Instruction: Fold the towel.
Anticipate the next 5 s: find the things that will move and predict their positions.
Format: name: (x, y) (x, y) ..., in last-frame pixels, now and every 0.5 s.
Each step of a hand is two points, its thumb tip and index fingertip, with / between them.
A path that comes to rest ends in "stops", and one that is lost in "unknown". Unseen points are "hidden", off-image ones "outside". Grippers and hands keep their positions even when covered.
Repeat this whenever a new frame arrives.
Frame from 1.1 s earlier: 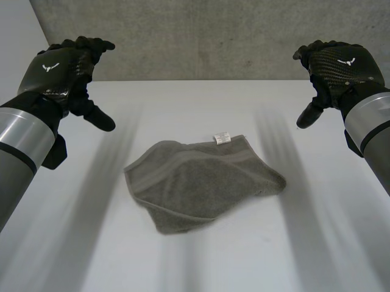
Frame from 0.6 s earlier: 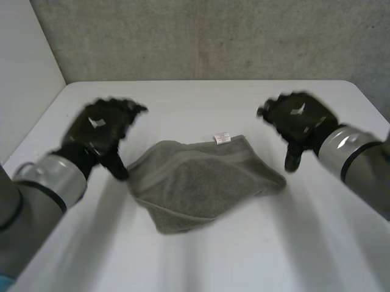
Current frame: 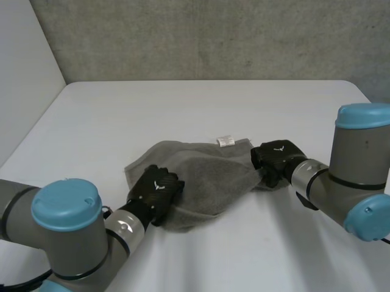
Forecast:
gray towel: (201, 179) (246, 170) (231, 190) (229, 187) (226, 184) (232, 184) (242, 183) (250, 182) (243, 132) (227, 99) (213, 78)
left robot hand: (168, 210)/(182, 186) (167, 175)/(175, 156) (157, 167)/(162, 157) (154, 164)/(158, 155) (155, 169)/(159, 160) (158, 188)/(164, 173) (158, 196)/(166, 180) (156, 192)/(163, 178) (121, 92)/(128, 76) (104, 64)/(109, 49) (94, 60)/(98, 46)
right robot hand: (268, 184)/(256, 168) (277, 130)/(261, 109) (253, 169)/(227, 137) (285, 224)/(259, 188) (285, 215)/(270, 192) (308, 184)/(298, 172) (330, 175)/(321, 162) (346, 169)/(337, 156) (378, 91)/(369, 75) (352, 77)/(341, 60) (318, 81)/(307, 65)

